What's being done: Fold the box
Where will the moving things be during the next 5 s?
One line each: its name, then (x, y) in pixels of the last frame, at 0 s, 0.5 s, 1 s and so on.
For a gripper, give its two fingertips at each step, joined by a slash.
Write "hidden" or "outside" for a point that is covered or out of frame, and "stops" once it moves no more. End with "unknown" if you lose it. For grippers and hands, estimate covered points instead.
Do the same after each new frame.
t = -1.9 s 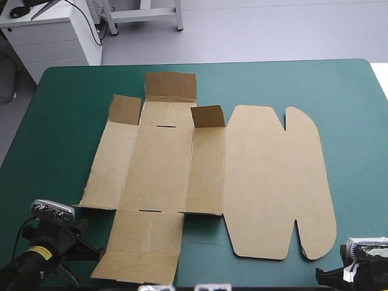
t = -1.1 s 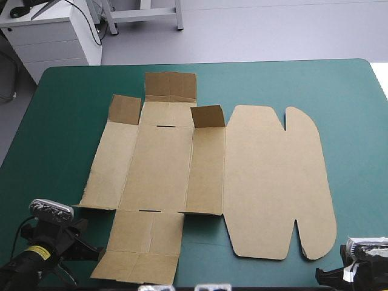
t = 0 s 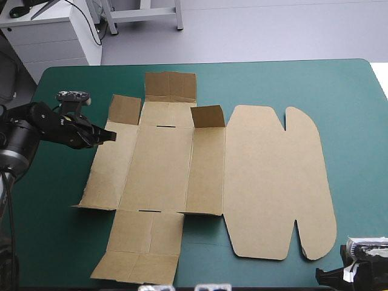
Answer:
brown cardboard box: (209, 179) (209, 179) (209, 179) (209, 179) (210, 178) (210, 178) (213, 179) (220, 183) (229, 187) (247, 189) (247, 189)
left gripper: (93, 136)/(99, 141) (66, 147)/(63, 151) (85, 159)/(77, 166) (104, 168)/(92, 178) (117, 166)/(104, 175) (122, 165)/(113, 172) (125, 164)/(121, 167) (143, 141)/(140, 141) (163, 121)/(160, 119) (186, 116)/(185, 112) (206, 113)/(204, 109)

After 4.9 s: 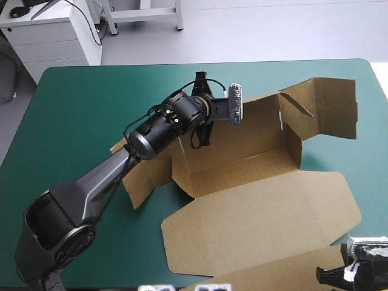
brown cardboard box: (249, 189) (238, 189) (228, 189) (228, 190) (230, 192) (230, 192) (230, 192) (229, 192) (229, 192) stops
left gripper: (205, 113)/(204, 109) (208, 114)/(208, 109) (212, 114)/(211, 109) (217, 115)/(217, 109) stops
right gripper: (344, 255)/(350, 255) (343, 250)/(350, 250) (343, 246)/(350, 246) (343, 209)/(350, 209) (340, 153)/(346, 153) (330, 110)/(336, 111) (320, 95)/(324, 96) (313, 102)/(318, 103) (320, 110)/(325, 111) (326, 128)/(330, 130) (324, 152)/(328, 154)

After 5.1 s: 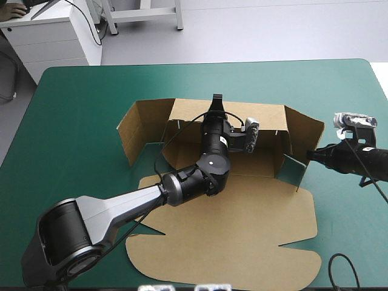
right gripper: (323, 156)/(327, 158) (302, 168)/(324, 172) (313, 154)/(328, 156) (318, 148)/(330, 150) (319, 156)/(331, 158) (321, 171)/(333, 172) (323, 185)/(334, 185) (329, 161)/(339, 163) (331, 118)/(337, 120) (321, 104)/(326, 106) (317, 111)/(322, 113)

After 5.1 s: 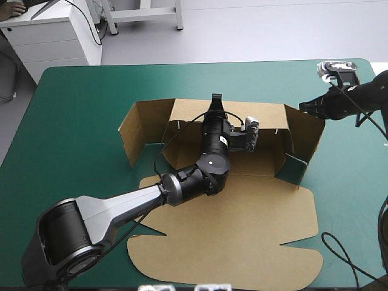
brown cardboard box: (226, 192) (224, 192) (222, 193) (222, 193) (221, 193) (225, 193) (229, 194) (234, 195) (238, 197) (241, 198) (236, 199)
left gripper: (216, 116)/(216, 110) (216, 116)/(216, 110) (216, 116)/(216, 110) (217, 116)/(217, 110) (217, 116)/(217, 110) (219, 117)/(219, 110) (222, 118)/(222, 110) (227, 124)/(228, 108) (240, 142)/(243, 113) (241, 146)/(235, 120) (185, 118)/(170, 102)
right gripper: (317, 112)/(322, 115) (309, 129)/(315, 132) (297, 149)/(307, 152) (287, 146)/(299, 148) (276, 143)/(291, 144) (277, 139)/(289, 140) (281, 135)/(289, 137) (285, 133)/(291, 135) (288, 133)/(293, 135) (289, 134)/(294, 136) (286, 135)/(291, 137)

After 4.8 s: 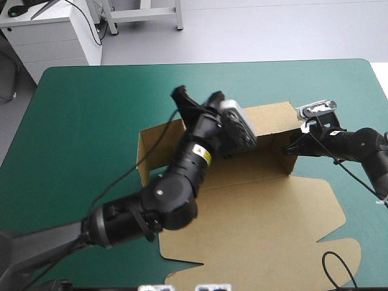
brown cardboard box: (242, 199) (224, 198) (212, 199) (209, 195) (207, 191) (207, 190) (208, 193) (212, 187) (222, 163) (226, 136) (211, 133)
left gripper: (217, 128)/(191, 103) (124, 100)/(131, 101) (64, 97)/(91, 110) (64, 115)/(90, 123) (67, 118)/(92, 127) (67, 119)/(93, 128) (67, 119)/(93, 128) (69, 119)/(80, 123) (54, 113)/(57, 116) (82, 100)/(83, 103) (90, 95)/(91, 99)
right gripper: (290, 137)/(295, 139) (278, 132)/(284, 134) (264, 130)/(270, 132) (252, 133)/(259, 133) (254, 109)/(273, 109) (254, 119)/(272, 118) (252, 132)/(261, 131) (255, 126)/(261, 125) (279, 102)/(286, 102) (302, 81)/(309, 81) (296, 76)/(303, 76)

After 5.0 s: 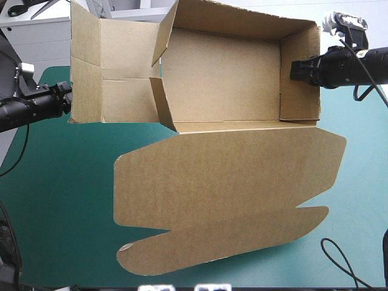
brown cardboard box: (210, 133) (210, 138) (208, 144) (201, 153) (196, 162) (192, 166) (189, 169) (181, 176) (197, 182) (198, 197) (195, 206)
left gripper: (90, 95)/(92, 98) (103, 90)/(104, 94) (113, 90)/(114, 94) (122, 96)/(122, 100) (128, 104)/(126, 108) (129, 114)/(121, 119) (131, 124)/(116, 130) (116, 128)/(106, 130) (127, 132)/(120, 134) (140, 141)/(133, 142) (145, 148)/(138, 149)
right gripper: (295, 75)/(303, 75) (283, 80)/(290, 80) (269, 85)/(276, 85) (252, 89)/(259, 89) (239, 92)/(247, 91) (234, 95)/(241, 94) (228, 98)/(234, 97) (217, 105)/(224, 104) (233, 112)/(239, 111) (238, 134)/(244, 132) (237, 148)/(244, 147)

